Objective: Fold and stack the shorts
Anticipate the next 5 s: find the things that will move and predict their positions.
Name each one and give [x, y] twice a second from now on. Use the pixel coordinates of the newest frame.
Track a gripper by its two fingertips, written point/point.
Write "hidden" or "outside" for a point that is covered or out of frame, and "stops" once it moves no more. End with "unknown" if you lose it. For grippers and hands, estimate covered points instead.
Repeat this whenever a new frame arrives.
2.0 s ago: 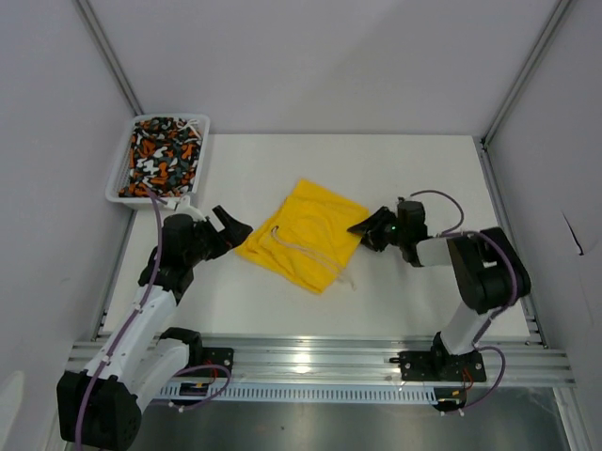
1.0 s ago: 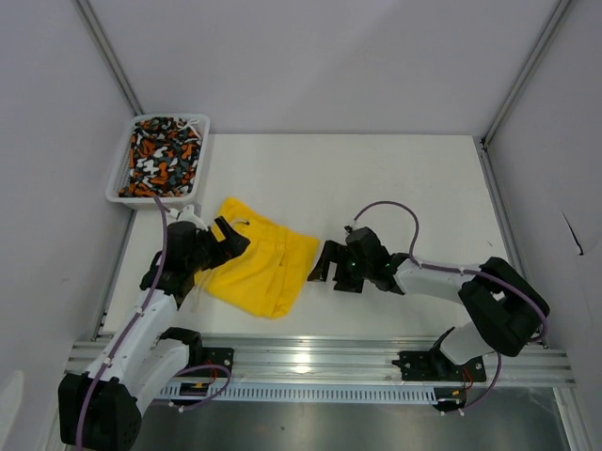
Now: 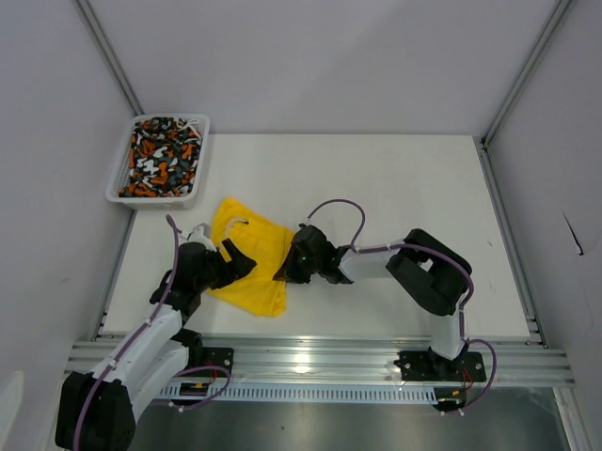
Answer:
yellow shorts: [250, 259] [391, 241] [441, 250] [407, 249] [348, 264] [372, 242] [383, 177] [386, 163] stops
robot's left gripper: [233, 272]/[254, 262] [234, 264]/[254, 255] [234, 265]/[254, 256] [235, 266]/[256, 257] [237, 267]/[258, 258] [238, 267]/[259, 258] [237, 267]/[259, 258] [232, 260]/[256, 251] [207, 209]/[234, 194] [169, 190]/[183, 161] [154, 160]/[160, 131]
robot's right gripper: [277, 277]/[277, 277] [416, 260]/[416, 260] [418, 272]/[418, 272] [397, 278]/[397, 278] [370, 294]/[370, 294] [403, 259]/[403, 259] [414, 160]/[428, 173] [420, 174]/[439, 191] [373, 190]/[400, 199] [346, 216]/[373, 222] [350, 216]/[379, 223]

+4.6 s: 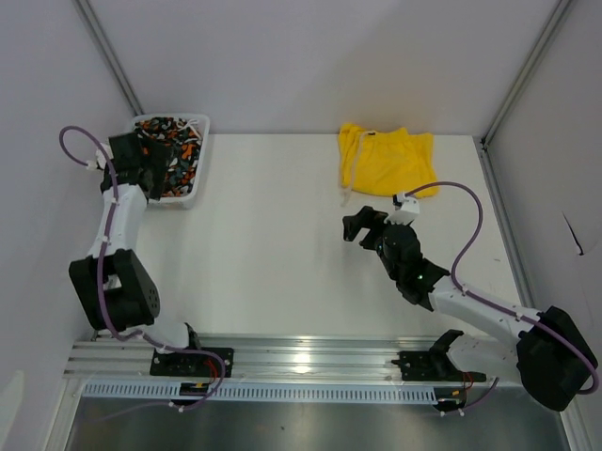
orange camouflage shorts: [162, 157] [162, 157] [163, 157] [169, 154] [178, 149] [188, 144] [265, 263] [282, 296] stops
robot's left gripper: [163, 184]/[170, 154] [151, 160]/[158, 131] [180, 177]/[189, 153] [203, 160]/[203, 160] [181, 125]/[181, 125] [182, 82]/[182, 82] [244, 175]/[249, 173] [212, 214]/[240, 204] [221, 243]/[252, 238] [219, 248]/[250, 244] [216, 247]/[247, 244]
robot's right gripper: [346, 217]/[374, 223] [349, 219]/[378, 226] [349, 220]/[377, 226] [350, 220]/[378, 227] [347, 221]/[376, 227] [343, 222]/[372, 227] [343, 221]/[372, 226] [330, 228]/[355, 227] [294, 243]/[309, 235] [314, 242]/[314, 242] [311, 202]/[312, 202]

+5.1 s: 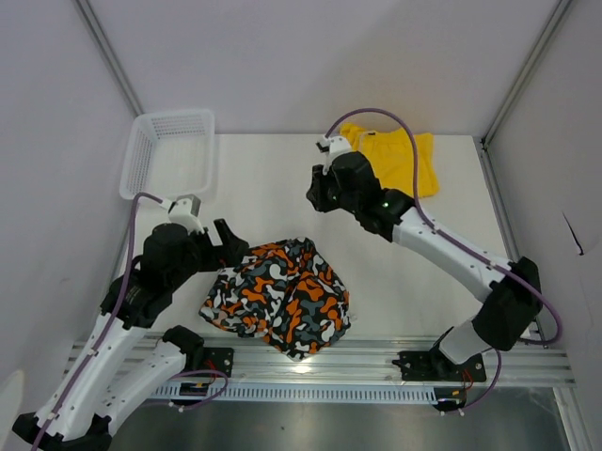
orange camouflage shorts: [280, 296] [280, 296] [280, 296] [280, 296] [280, 294] [279, 287] [278, 299] [281, 293] [298, 276] [312, 264] [312, 264]
robot's left gripper: [216, 247]/[247, 244] [221, 255]/[252, 253] [213, 245]/[246, 247] [211, 245]/[244, 246] [206, 244]/[240, 244] [214, 242]/[246, 246] [245, 249]/[267, 266] [259, 263]/[281, 274] [269, 278]/[290, 289] [272, 288]/[291, 296] [276, 288]/[295, 297]
robot's right gripper: [308, 196]/[312, 194] [316, 269]/[335, 263] [306, 269]/[326, 264] [300, 262]/[321, 260] [303, 260]/[303, 260] [286, 242]/[286, 242] [282, 253]/[282, 253] [294, 235]/[294, 235] [321, 210]/[321, 210] [336, 219]/[336, 219] [335, 218]/[335, 218]

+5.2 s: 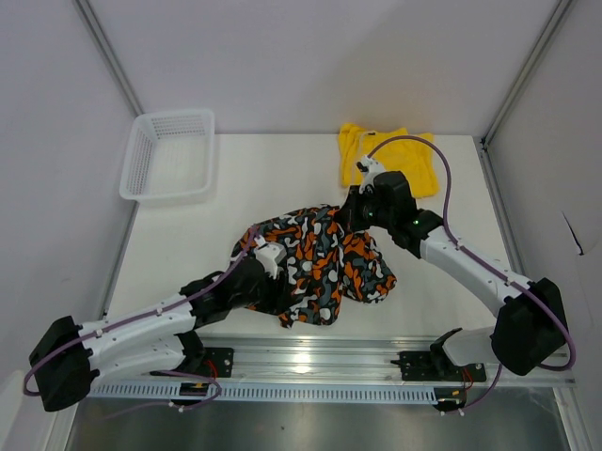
orange camouflage shorts: [312, 264] [312, 266] [249, 294] [248, 296] [248, 295] [272, 270] [295, 249] [275, 225] [278, 241] [289, 263] [286, 260]
robot's left gripper: [280, 294]/[294, 301] [275, 271]/[275, 271] [195, 225]/[195, 225] [180, 240]/[180, 240] [184, 242]/[184, 242] [201, 224]/[201, 224] [234, 195]/[234, 195] [158, 145]/[158, 145] [261, 176]/[268, 177] [221, 173]/[257, 172] [221, 229]/[254, 228]
robot's right gripper: [335, 217]/[335, 217] [326, 231]/[326, 231] [292, 306]/[308, 293] [318, 289]/[335, 286] [299, 292]/[306, 291] [334, 229]/[334, 229] [378, 233]/[378, 233] [387, 194]/[387, 194] [366, 242]/[373, 248] [373, 250]/[385, 257] [374, 285]/[381, 288]

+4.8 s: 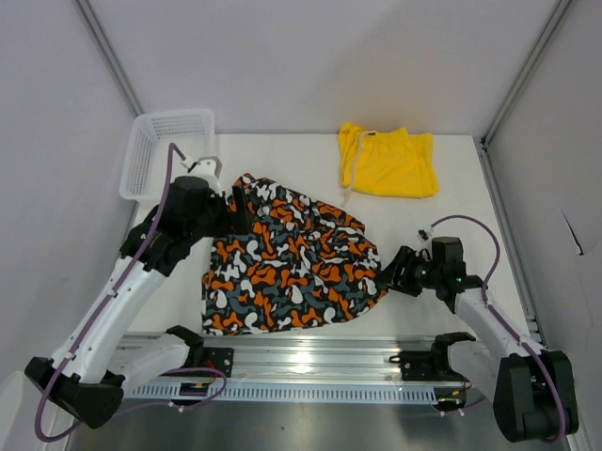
orange camouflage shorts: [288, 260] [285, 261] [282, 261] [285, 256] [291, 247] [298, 241] [301, 241] [301, 241] [305, 242] [314, 246] [327, 254]
robot's left gripper: [218, 218]/[252, 217] [224, 243]/[256, 243] [225, 245]/[256, 245] [253, 254]/[281, 256] [261, 256]/[289, 257] [252, 258]/[280, 258] [245, 271]/[275, 274] [242, 271]/[273, 276] [241, 273]/[272, 278] [265, 284]/[294, 298] [304, 302]/[327, 327]
robot's right gripper: [375, 278]/[386, 284] [369, 290]/[369, 290] [357, 280]/[367, 283] [357, 289]/[365, 291] [355, 270]/[355, 270] [385, 239]/[387, 241] [395, 224]/[412, 242] [386, 257]/[396, 272] [383, 246]/[388, 256] [417, 234]/[417, 234] [417, 234]/[417, 234]

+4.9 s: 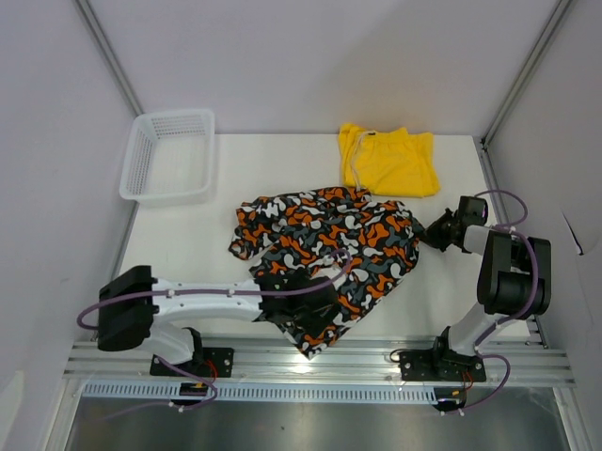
orange camouflage shorts: [327, 254] [327, 254] [327, 254] [327, 253] [325, 250] [337, 243] [366, 242] [372, 264] [385, 251] [383, 254] [382, 256]
robot's left gripper: [295, 300]/[319, 324] [312, 317]/[332, 342] [314, 335]/[328, 354] [322, 342]/[327, 349] [311, 335]/[311, 335] [304, 311]/[304, 311] [227, 236]/[227, 236] [179, 212]/[179, 212] [251, 235]/[284, 262] [291, 250]/[318, 274] [308, 266]/[329, 290]
robot's right gripper: [418, 236]/[418, 236] [415, 233]/[415, 233] [415, 233]/[415, 233] [415, 233]/[415, 233] [414, 234]/[414, 234] [425, 233]/[425, 233] [461, 163]/[461, 163] [449, 159]/[449, 159] [427, 157]/[427, 157] [421, 168]/[421, 168] [416, 168]/[416, 168]

